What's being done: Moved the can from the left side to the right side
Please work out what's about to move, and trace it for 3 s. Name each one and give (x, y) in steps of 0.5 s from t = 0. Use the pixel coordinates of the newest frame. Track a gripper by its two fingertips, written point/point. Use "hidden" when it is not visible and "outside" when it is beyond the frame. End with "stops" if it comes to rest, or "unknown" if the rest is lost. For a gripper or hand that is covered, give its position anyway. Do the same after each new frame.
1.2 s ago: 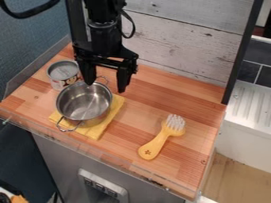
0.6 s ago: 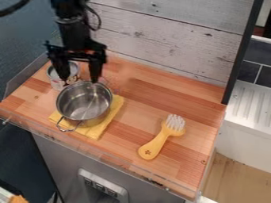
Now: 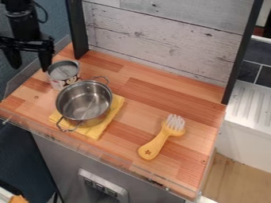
mushroom can: (64, 76) (65, 76) (69, 75) (91, 73) (118, 73) (148, 75) (167, 80)
black robot gripper: (16, 69)/(45, 71) (8, 70)/(36, 74) (20, 71)/(47, 75) (45, 68)/(72, 72) (74, 67)/(99, 72) (103, 69)/(126, 77) (121, 71)/(144, 81)

